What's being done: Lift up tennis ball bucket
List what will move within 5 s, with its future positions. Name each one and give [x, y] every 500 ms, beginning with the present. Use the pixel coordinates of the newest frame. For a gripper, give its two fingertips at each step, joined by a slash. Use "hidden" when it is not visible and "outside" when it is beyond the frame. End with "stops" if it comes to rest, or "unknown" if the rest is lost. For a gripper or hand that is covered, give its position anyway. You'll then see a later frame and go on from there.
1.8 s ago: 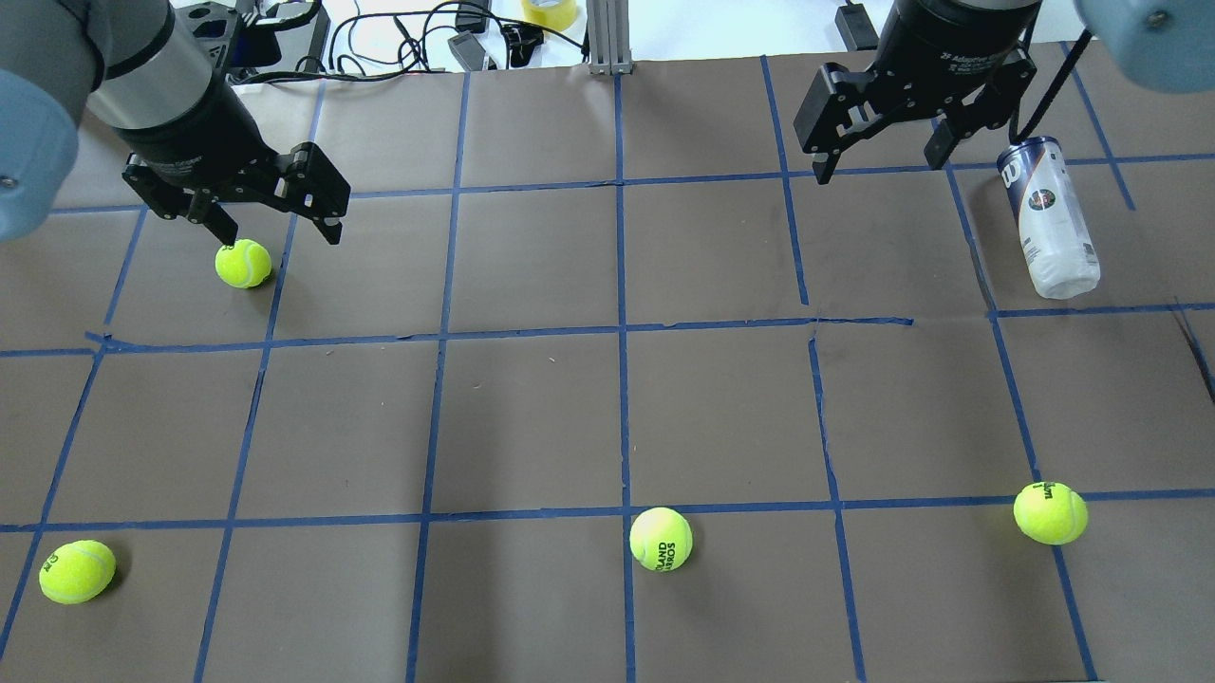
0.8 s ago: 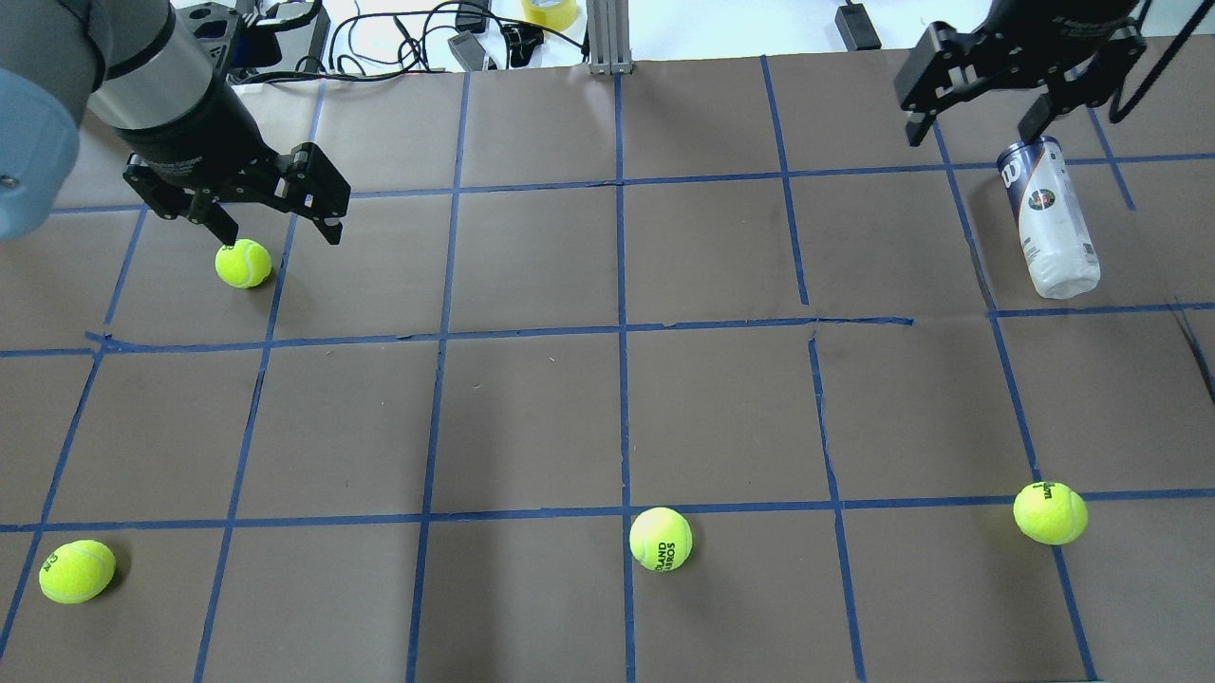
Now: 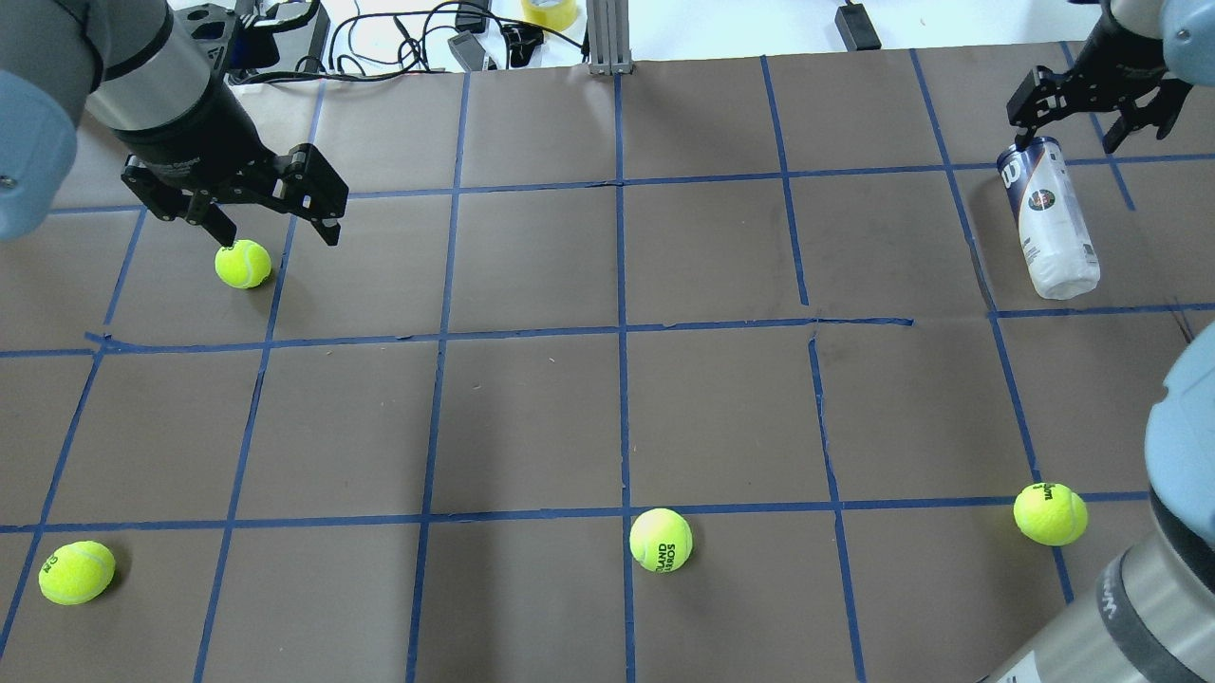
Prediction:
white and navy tennis ball can: [1048, 216] [1048, 216] [1048, 216] [1048, 216] [1048, 216] [1050, 214] [1009, 211] [916, 209] [823, 206] [713, 228] [580, 281]
robot's left gripper: [237, 239]/[332, 238] [237, 240]/[332, 238] [237, 239]/[332, 237] [237, 240]/[333, 237] [237, 240]/[333, 237] [236, 239]/[332, 237] [236, 239]/[331, 238] [229, 237]/[325, 236] [158, 234]/[255, 225] [98, 231]/[194, 221] [82, 231]/[177, 221]
robot's right gripper: [1024, 141]/[1107, 143] [1025, 175]/[1099, 174] [1021, 197]/[1090, 194] [1020, 216]/[1087, 215] [1013, 228]/[1078, 228] [1015, 234]/[1072, 233] [1026, 229]/[1068, 225] [967, 211]/[1000, 193] [820, 225]/[840, 190] [676, 270]/[680, 227] [590, 321]/[587, 277]

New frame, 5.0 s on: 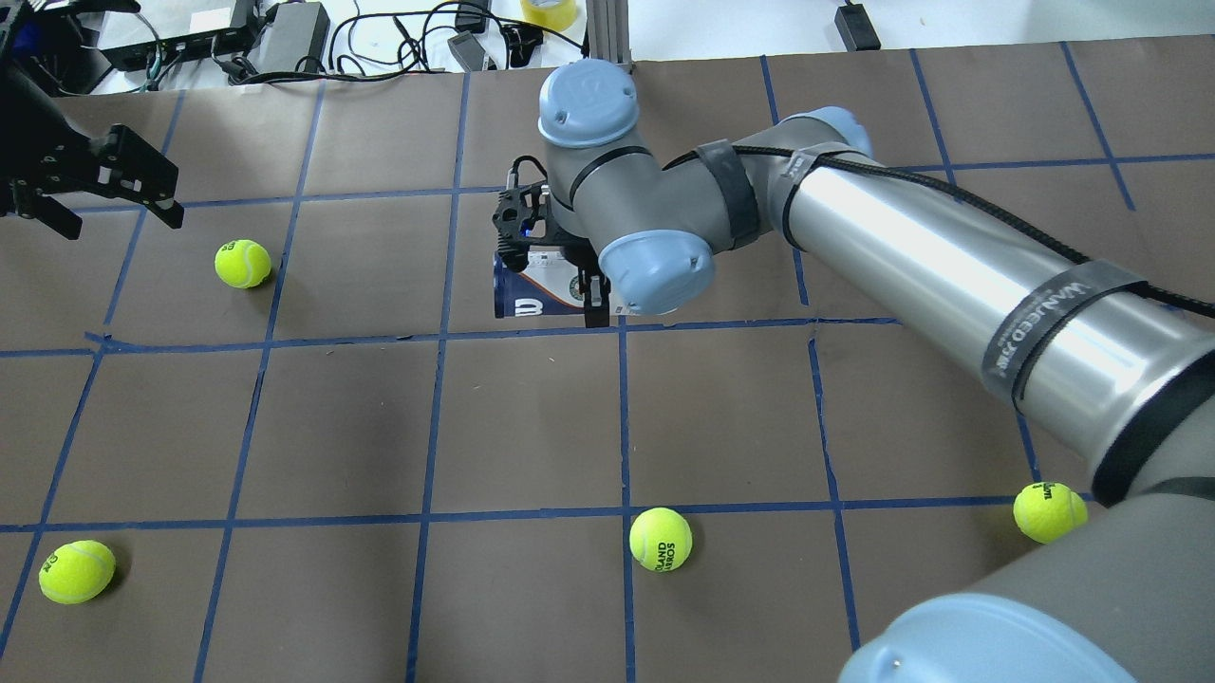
white and navy tennis ball can: [581, 281] [560, 305] [559, 311] [558, 322] stops
robot's left gripper: [82, 231]/[177, 221] [83, 232]/[179, 221] [86, 233]/[181, 222] [90, 232]/[184, 220] [117, 232]/[206, 218] [195, 239]/[270, 216] [302, 242]/[356, 207] [380, 253]/[422, 218] [422, 271]/[454, 231] [449, 292]/[477, 251] [476, 307]/[505, 269]
robot's right gripper: [591, 320]/[588, 276] [573, 337]/[569, 293] [573, 344]/[570, 299] [575, 350]/[571, 297] [576, 344]/[574, 285] [602, 286]/[610, 222] [686, 217]/[715, 152] [764, 191]/[817, 131] [830, 162]/[920, 122] [846, 168]/[954, 156] [847, 185]/[957, 182]

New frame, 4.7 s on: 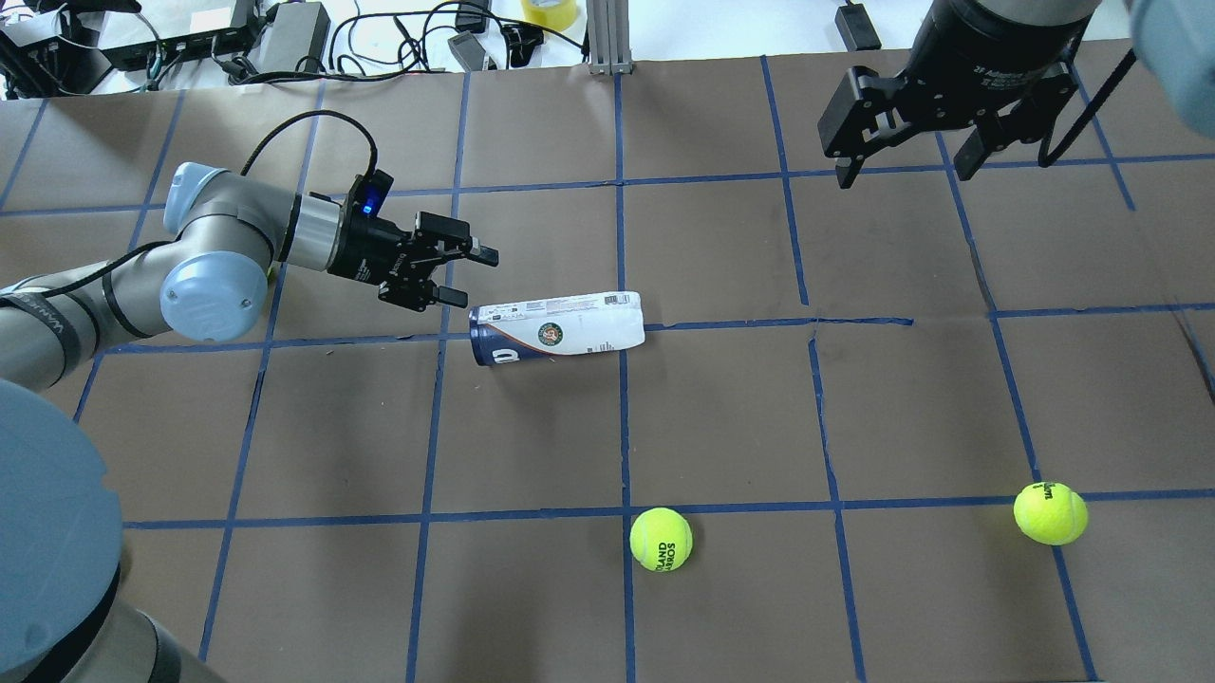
white and navy tennis ball can: [556, 328] [561, 332] [562, 332] [562, 332] [562, 330] [559, 317] [545, 282] [495, 204] [467, 187] [465, 195] [477, 200]
robot's left gripper: [466, 299]/[494, 260] [477, 312]/[507, 275] [473, 313]/[504, 277] [475, 328]/[507, 293] [493, 341]/[526, 306] [509, 330]/[530, 307] [506, 253]/[506, 253] [481, 161]/[481, 161] [454, 142]/[454, 142] [471, 161]/[471, 161] [465, 174]/[495, 171]
robot's right gripper: [846, 177]/[955, 170] [853, 186]/[965, 182] [862, 187]/[974, 183] stops

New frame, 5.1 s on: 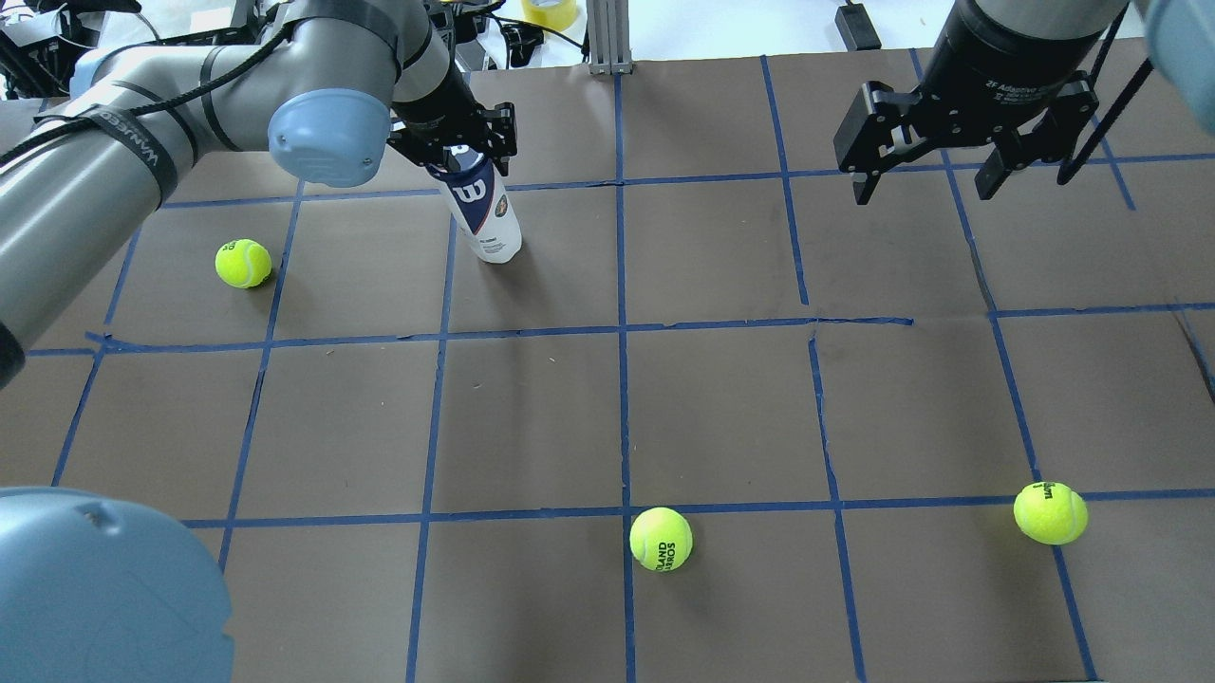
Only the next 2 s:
robot's left gripper: [461, 176]/[501, 171] [430, 153]/[506, 145] [362, 132]/[446, 127] [291, 178]/[378, 174] [265, 227]/[357, 222]

